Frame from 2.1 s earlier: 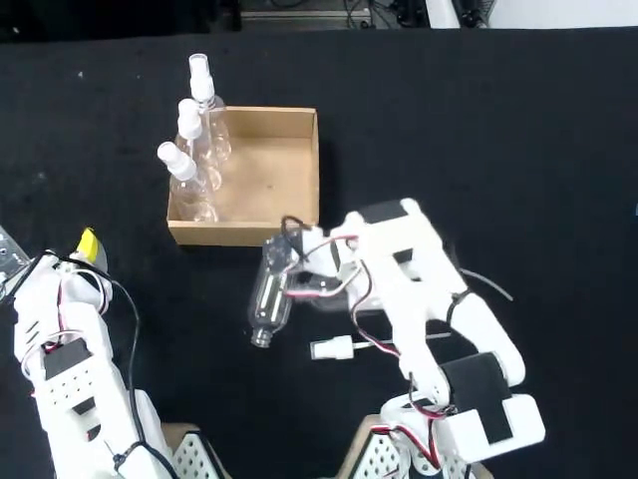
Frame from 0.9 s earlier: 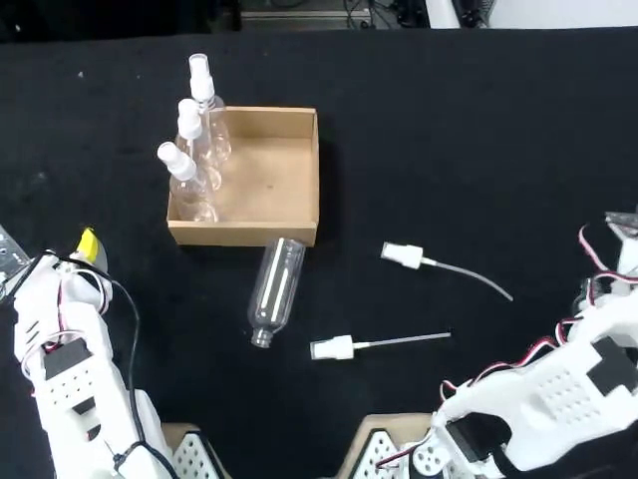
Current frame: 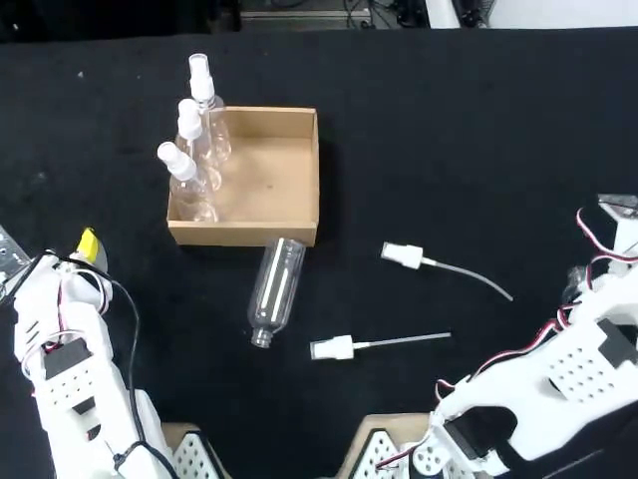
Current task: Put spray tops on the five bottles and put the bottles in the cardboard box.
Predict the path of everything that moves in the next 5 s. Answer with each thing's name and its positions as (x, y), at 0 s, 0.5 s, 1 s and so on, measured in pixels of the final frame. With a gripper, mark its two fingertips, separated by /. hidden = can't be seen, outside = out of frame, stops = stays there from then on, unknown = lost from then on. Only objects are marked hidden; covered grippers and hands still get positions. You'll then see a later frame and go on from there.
clear plastic bottle: (591, 297) (585, 258) (590, 233) (630, 254) hidden hidden hidden hidden (503, 214) (399, 198) (360, 218)
white spray top with tube: (365, 345) (365, 345) (365, 345) (365, 345) (365, 345) (365, 345) (362, 340) (317, 231) hidden hidden (62, 275)
left gripper: (90, 230)/(82, 236) (90, 228)/(79, 232) (110, 218)/(83, 218) (215, 219)/(150, 205) (333, 343)/(316, 310) (342, 367)/(333, 332) (342, 366)/(334, 335) (278, 261)/(269, 242) (97, 212)/(85, 204) (25, 264)/(12, 258) (45, 305)/(32, 296)
right gripper: (580, 295)/(614, 307) (568, 254)/(608, 263) (573, 232)/(611, 239) (614, 249)/(636, 259) outside outside outside outside (483, 211)/(522, 212) (379, 201)/(421, 194) (340, 229)/(381, 214)

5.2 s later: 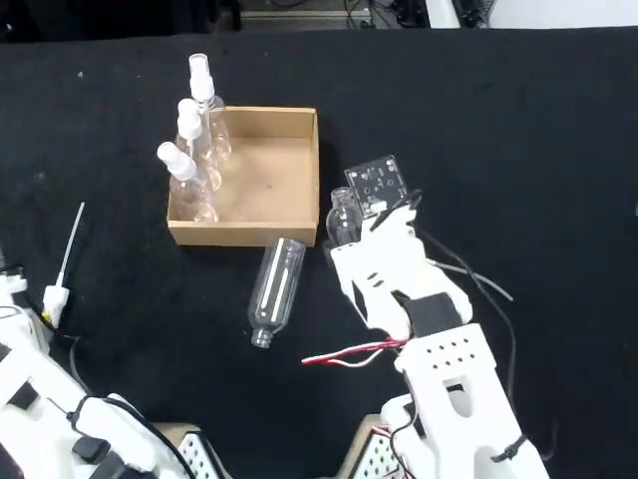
clear plastic bottle: (345, 226) (345, 229) (345, 229) (345, 229) (345, 229) (345, 229) (345, 229) (345, 231) (334, 238) stops
white spray top with tube: (62, 275) (63, 275) (59, 273) (53, 268) (48, 265) (52, 271) (29, 267) (8, 235) (120, 96) (281, 97) (315, 103)
left gripper: (54, 321)/(40, 311) (68, 318)/(44, 308) (42, 307)/(22, 291) (26, 296)/(12, 279) (16, 289)/(6, 271) (25, 295)/(13, 279) outside outside (167, 2)/(125, 2) (303, 46)/(263, 44) (341, 56)/(301, 51)
right gripper: (325, 239)/(365, 222) (325, 242)/(365, 225) (325, 242)/(365, 225) (325, 242)/(365, 225) (325, 242)/(365, 225) (325, 242)/(365, 225) (325, 242)/(365, 225) (321, 240)/(366, 223) (304, 242)/(354, 222) stops

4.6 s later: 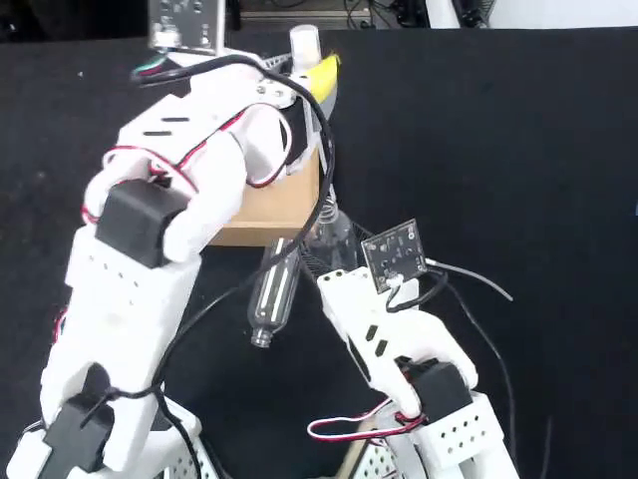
clear plastic bottle: (331, 239) (331, 239) (331, 239) (331, 239) (331, 239) (332, 210) (334, 180) (300, 155) (288, 159) (275, 147) (265, 145)
white spray top with tube: (314, 105) (316, 102) (314, 115) (340, 155) (325, 210) (332, 181) (339, 152) (301, 128) (289, 135) (275, 122) (263, 121)
left gripper: (337, 57)/(297, 54) (342, 56)/(302, 50) (340, 71)/(301, 66) (375, 121)/(337, 112) (359, 122)/(284, 92) (213, 156)/(162, 128) (68, 190)/(40, 165) (107, 225)/(89, 217) (117, 236)/(104, 232) stops
right gripper: (300, 242)/(351, 222) (300, 242)/(351, 222) (300, 242)/(351, 222) (300, 242)/(351, 222) (300, 243)/(350, 223) (298, 204)/(357, 186) (296, 164)/(364, 150) (269, 141)/(322, 123) (260, 143)/(308, 126) (249, 130)/(294, 115) (240, 132)/(284, 119)

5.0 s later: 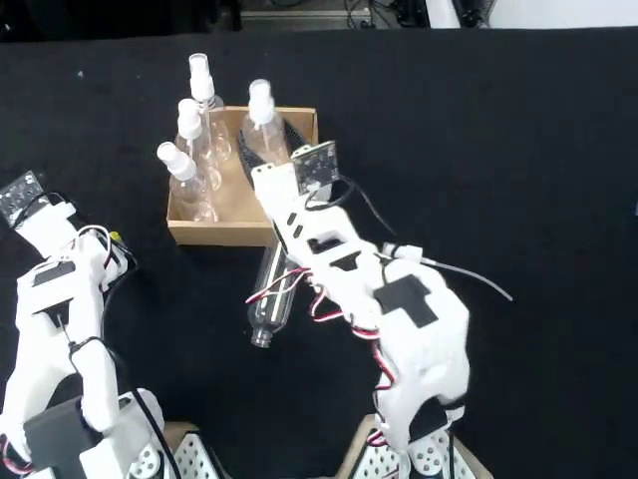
clear plastic bottle: (265, 145) (261, 155) (263, 153) (267, 152) (268, 153) (268, 154) (270, 156) (271, 159) stops
white spray top with tube: (263, 121) (258, 132) (261, 129) (266, 127) (266, 129) (266, 130) (268, 133) (270, 135) stops
right gripper: (240, 132)/(284, 119) (236, 143)/(278, 129) (239, 143)/(282, 129) (243, 141)/(287, 127) (243, 143)/(287, 128) (243, 144)/(287, 129) (242, 137)/(293, 119) (241, 128)/(299, 106) (239, 119)/(306, 93) (305, 122)/(339, 110) (357, 151)/(365, 149)

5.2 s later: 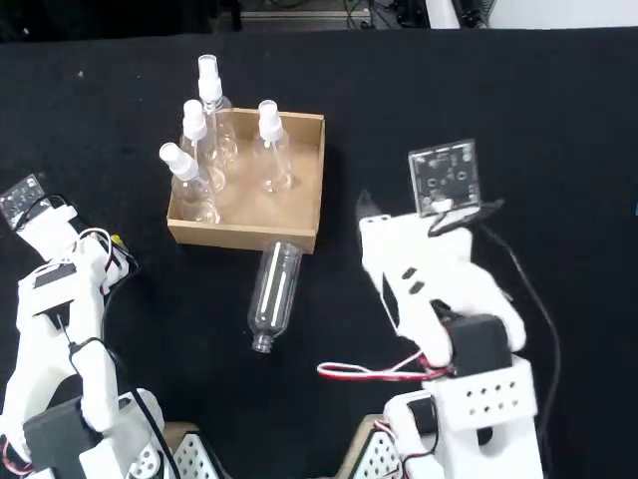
clear plastic bottle: (274, 294) (274, 294) (274, 294) (274, 294) (274, 294) (274, 294) (274, 294) (274, 294) (276, 297) (279, 304) (284, 310)
left gripper: (120, 237)/(108, 234) (141, 228)/(129, 224) (159, 220)/(148, 217) (169, 221)/(158, 218) (173, 226)/(162, 223) (125, 241)/(114, 238) (70, 259)/(60, 255) (62, 269)/(52, 263) stops
right gripper: (361, 192)/(369, 190) (349, 214)/(357, 212) (340, 233)/(347, 231) (341, 233)/(348, 231) (341, 234)/(348, 232) (334, 241)/(344, 238) (314, 263)/(320, 248) (298, 287)/(278, 260) (303, 297)/(263, 271) (304, 310)/(268, 280) (304, 323)/(274, 288)

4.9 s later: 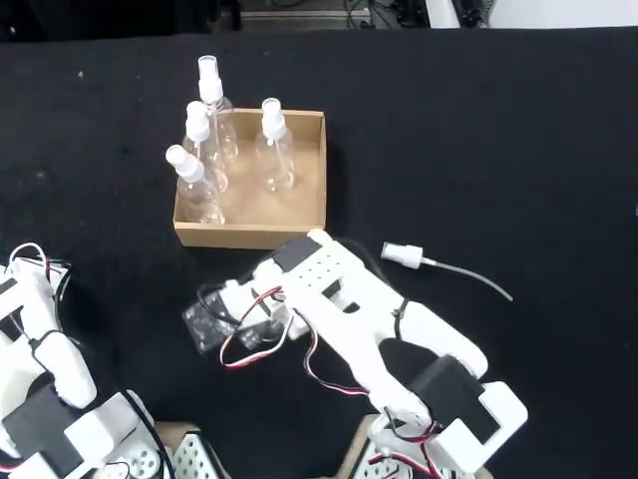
clear plastic bottle: (282, 309) (289, 314) (296, 318) (298, 318) (298, 313) (336, 297) (496, 274) (590, 289) (608, 311) (633, 331) (634, 333)
left gripper: (62, 269)/(52, 263) (62, 269)/(52, 263) (62, 269)/(52, 263) (62, 269)/(52, 263) (62, 269)/(52, 263) (55, 262)/(45, 256) (21, 225)/(13, 222) (74, 128)/(62, 130) (373, 175)/(363, 168) (393, 255)/(386, 244) (403, 274)/(397, 248)
right gripper: (304, 321)/(271, 287) (304, 330)/(284, 292) (304, 338)/(298, 296) (302, 339)/(301, 296) (301, 334)/(302, 291) (333, 316)/(348, 281) (482, 281)/(515, 277) (570, 287)/(608, 299) (590, 309)/(624, 325) (618, 329)/(636, 347) (621, 332)/(636, 350)

